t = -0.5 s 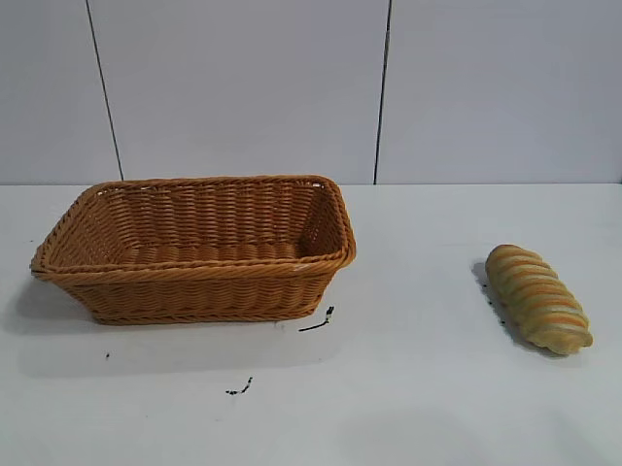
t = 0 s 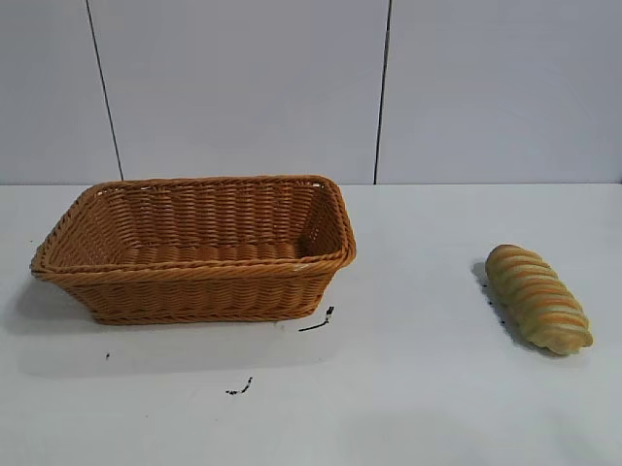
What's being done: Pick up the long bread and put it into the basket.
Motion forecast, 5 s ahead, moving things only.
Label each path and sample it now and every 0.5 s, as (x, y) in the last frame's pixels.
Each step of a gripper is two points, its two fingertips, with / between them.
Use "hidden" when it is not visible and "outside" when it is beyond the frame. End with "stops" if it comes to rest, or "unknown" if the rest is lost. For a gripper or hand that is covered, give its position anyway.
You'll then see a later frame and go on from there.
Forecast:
long striped bread: (537, 298) (537, 298) (537, 298) (537, 298) (537, 298) (537, 298) (537, 298) (537, 298) (541, 300) (551, 162) (391, 118)
black robot gripper: outside outside outside (594, 208)/(620, 204) (547, 241)/(602, 237) (499, 275)/(580, 272) (480, 293)/(568, 291) (481, 301)/(568, 296) (510, 296)/(553, 289) (519, 163)/(562, 152) (365, 124)/(397, 111)

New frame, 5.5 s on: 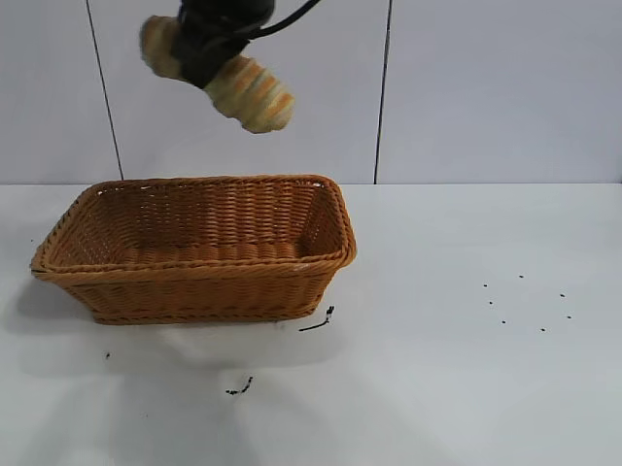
long striped bread: (217, 76) (205, 131) (194, 186) (185, 224) (178, 240) (171, 257) (169, 263) stops
black robot gripper: (197, 88)/(218, 74) (186, 145)/(207, 130) (174, 201)/(196, 186) (208, 216)/(239, 201) (301, 177)/(352, 163) (394, 137)/(465, 125) (476, 133)/(559, 124) (494, 70)/(583, 64) outside outside outside

